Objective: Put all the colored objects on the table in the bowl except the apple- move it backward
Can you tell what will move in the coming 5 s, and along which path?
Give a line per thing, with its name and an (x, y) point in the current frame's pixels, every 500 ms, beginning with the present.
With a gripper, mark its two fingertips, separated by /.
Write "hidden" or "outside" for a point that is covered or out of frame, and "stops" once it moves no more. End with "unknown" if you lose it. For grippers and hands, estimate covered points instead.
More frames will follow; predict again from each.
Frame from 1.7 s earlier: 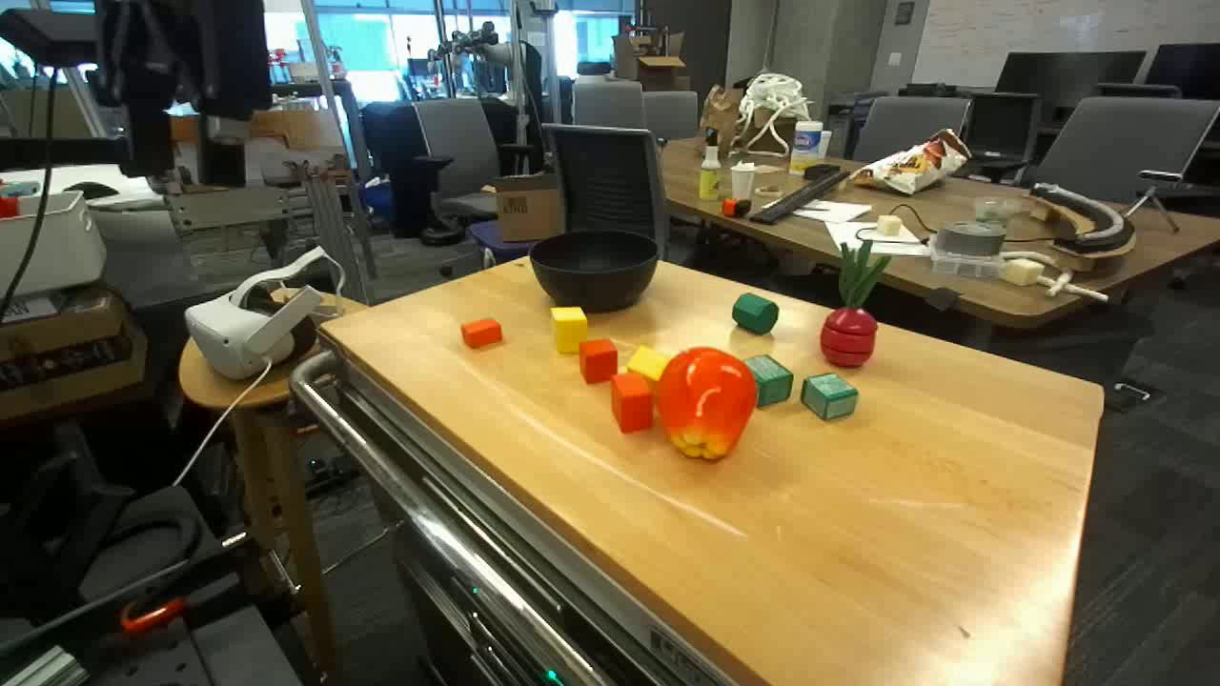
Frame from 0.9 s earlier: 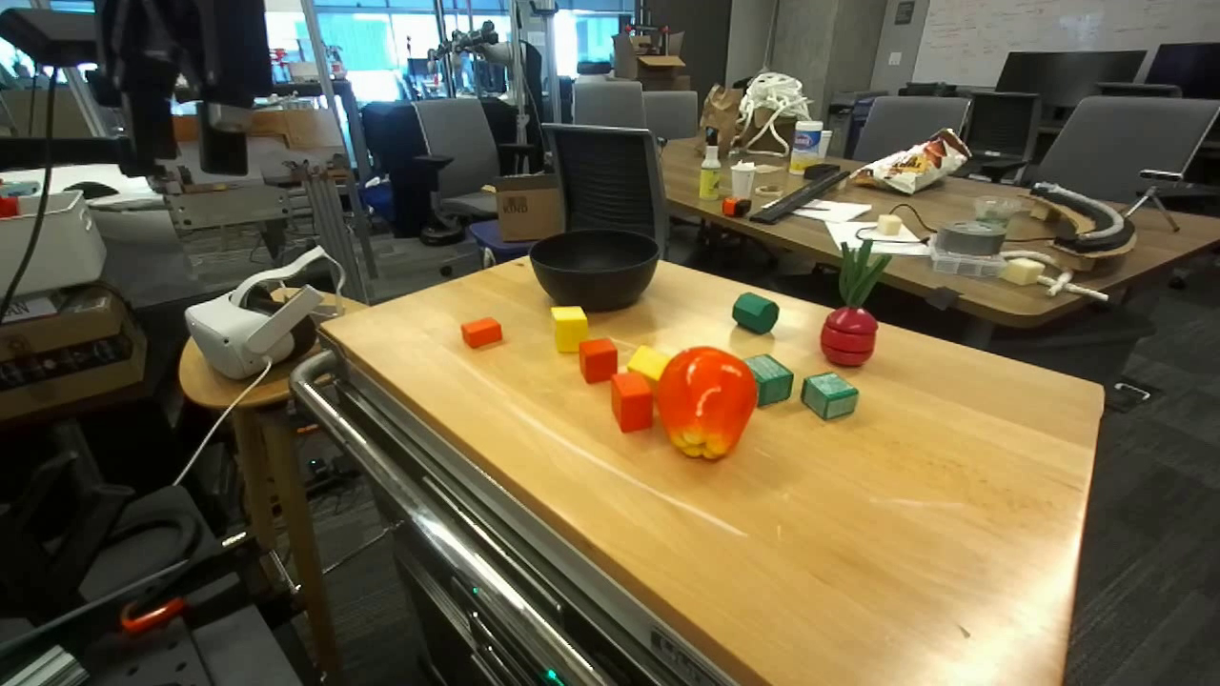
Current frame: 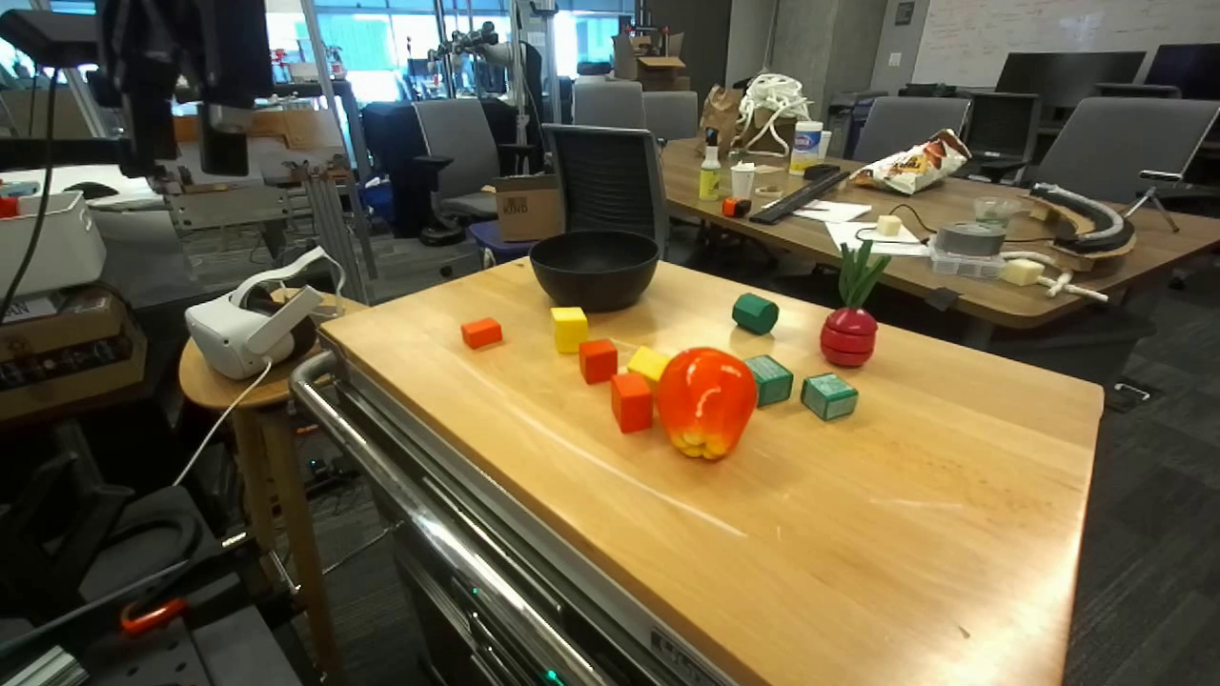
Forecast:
yellow block: (568, 328) (568, 328) (568, 328) (568, 328) (568, 328) (568, 328) (568, 328) (568, 328) (568, 328) (560, 309) (542, 243)
gripper: (227, 173)/(161, 160) (227, 173)/(161, 160) (336, 131)/(279, 123) (453, 132)/(399, 122) (446, 188)/(402, 174) (506, 271)/(475, 247) (520, 283)/(489, 261) (561, 313)/(533, 288) (579, 347)/(558, 318) (577, 345)/(566, 330) (555, 259)/(541, 247)

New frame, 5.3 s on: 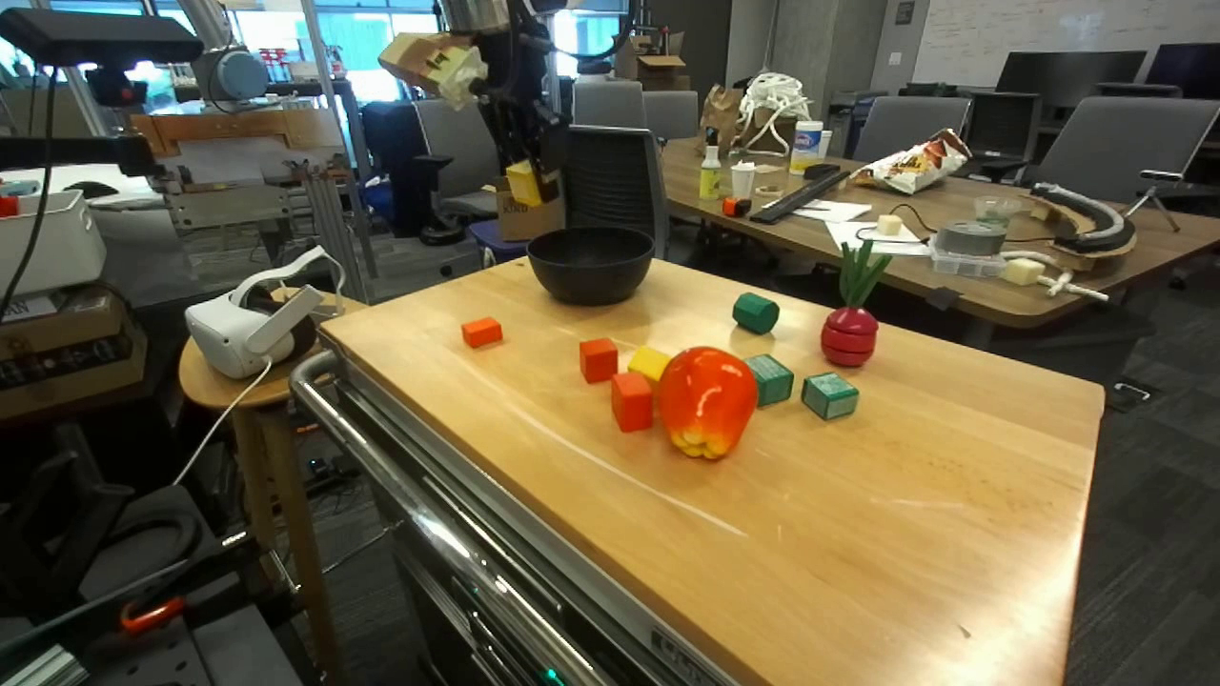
yellow block: (528, 181) (559, 208) (566, 246) (584, 276) stops
flat orange block: (480, 332) (480, 332) (480, 332) (480, 332) (480, 332) (480, 332) (480, 332) (480, 332) (480, 332) (489, 333) (499, 286)
gripper: (550, 201)/(533, 193) (577, 227)/(561, 219) (579, 267)/(566, 255) (593, 283)/(566, 255) (531, 207)/(494, 177) (415, 282)/(383, 245) (468, 296)/(430, 264) (481, 341)/(443, 308) (496, 362)/(458, 331) (489, 356)/(469, 341) (506, 327)/(489, 320)

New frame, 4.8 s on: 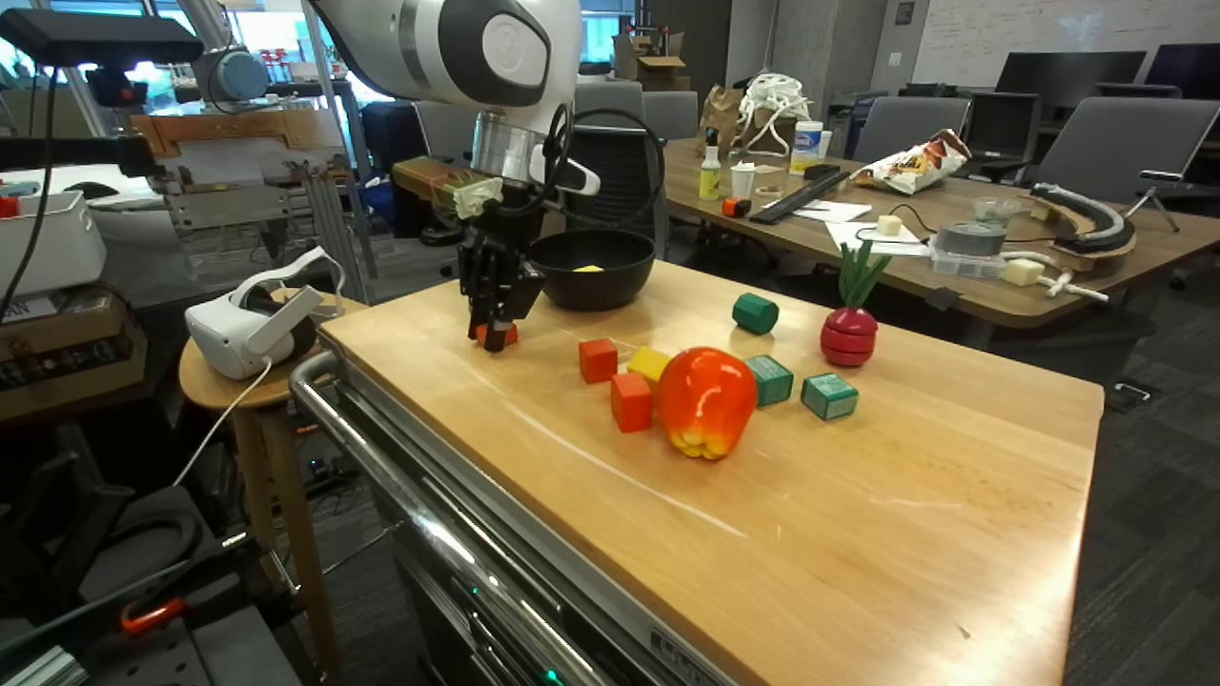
flat orange block: (496, 333) (507, 217) (559, 128) (576, 199) (593, 271) stops
gripper: (493, 351)/(478, 341) (509, 224)/(490, 223) (566, 141)/(547, 141) (602, 235)/(585, 232) (590, 268)/(564, 260) (577, 205)/(528, 193) (601, 210)/(563, 202) (701, 174)/(665, 173) (687, 169)/(635, 174) (687, 178)/(634, 181) (684, 181)/(633, 184)

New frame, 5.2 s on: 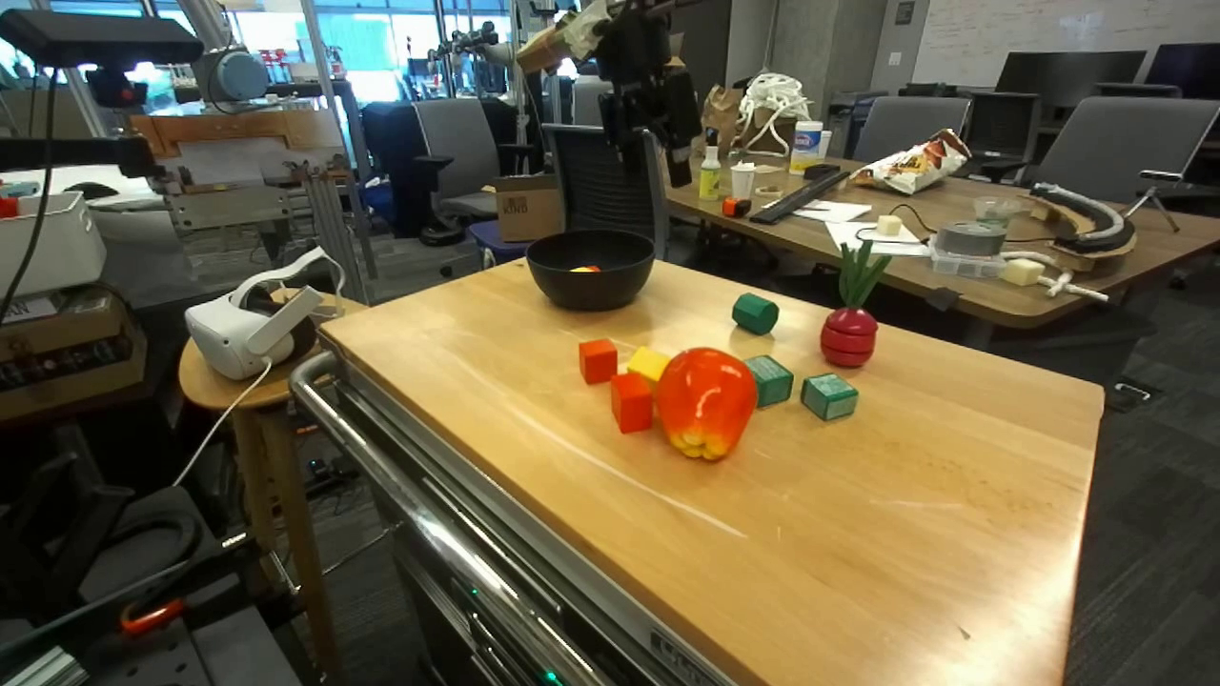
green cylinder block: (755, 313) (755, 313) (755, 313) (755, 313) (755, 313) (755, 313) (755, 313) (755, 310) (742, 278) (676, 198) (607, 218)
gripper: (682, 186)/(639, 185) (757, 195)/(714, 190) (777, 223)/(723, 219) (736, 222)/(674, 213) (735, 230)/(672, 220) (754, 259)/(691, 247) (778, 310)/(718, 287) (777, 322)/(738, 303) (768, 299)/(745, 285) (691, 190)/(668, 182) (607, 214)/(588, 207)

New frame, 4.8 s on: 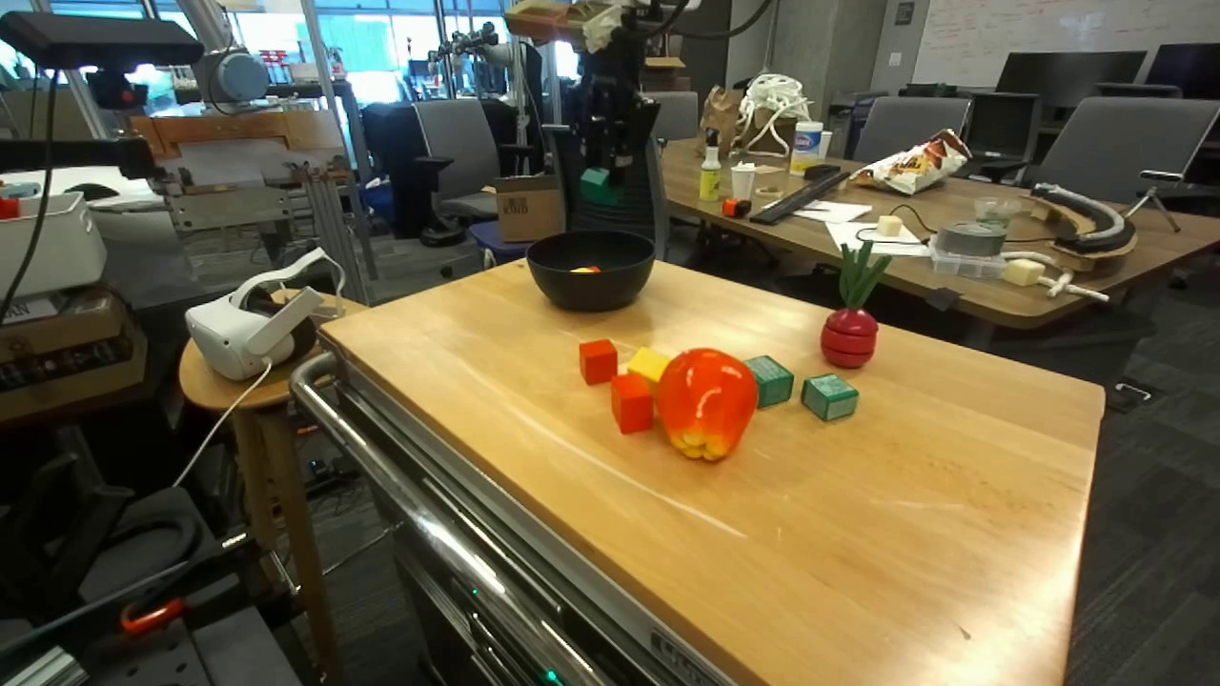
green cylinder block: (600, 187) (617, 265) (612, 273) (610, 274) (610, 274) (610, 274) (610, 274) (610, 274) (610, 274) (610, 274) hidden
toy radish with green leaves: (850, 314) (850, 314) (850, 314) (850, 314) (850, 314) (850, 314) (841, 306) (784, 282) (710, 252) (636, 223) (608, 238)
gripper: (617, 187)/(596, 180) (621, 242)/(596, 231) (766, 184)/(716, 164) (898, 207)/(838, 181) (864, 271)/(816, 240) (844, 300)/(821, 283) (838, 294)/(838, 293) (778, 224)/(778, 224) (648, 132)/(648, 132) (627, 204)/(626, 204) (621, 217)/(614, 216)

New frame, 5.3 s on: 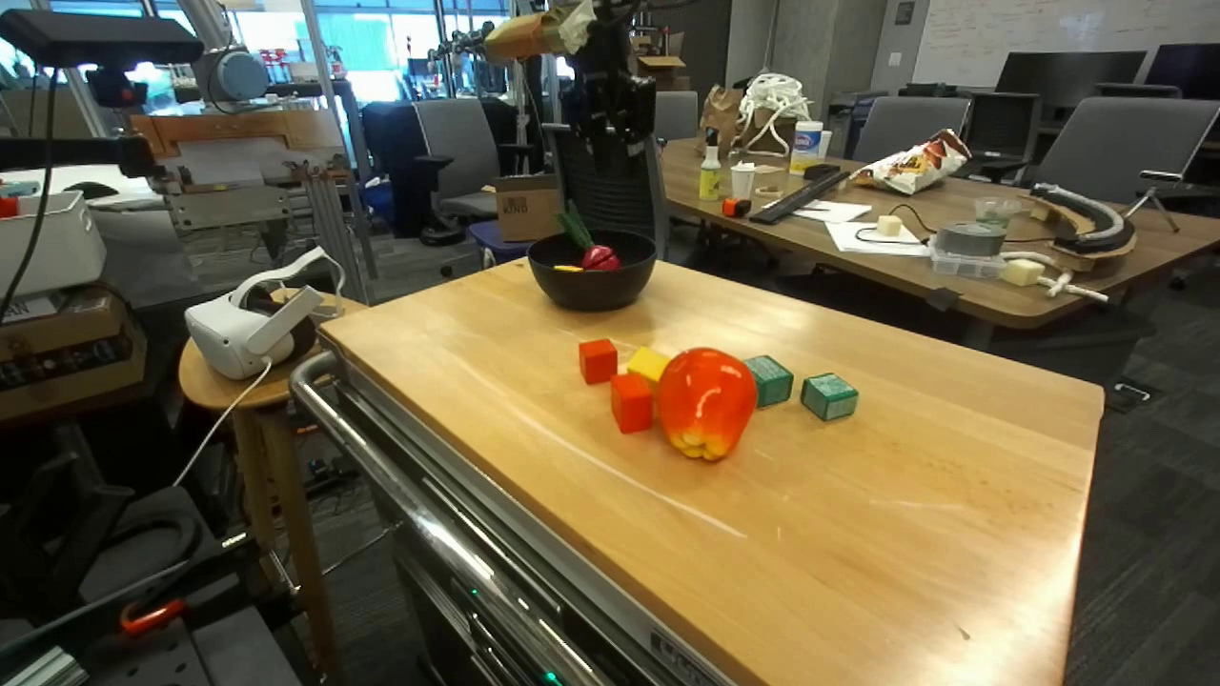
toy radish with green leaves: (591, 250) (620, 246) (617, 246) (616, 246) (616, 246) hidden hidden hidden hidden (616, 246) (616, 246)
gripper: (635, 175)/(608, 174) (742, 110)/(681, 121) (726, 136)/(661, 143) (710, 171)/(634, 165) (691, 231)/(617, 219) (663, 363)/(597, 332) (607, 340)/(570, 301) (594, 334)/(566, 303) (608, 329)/(581, 304) (606, 362)/(583, 333) (595, 372)/(588, 357)

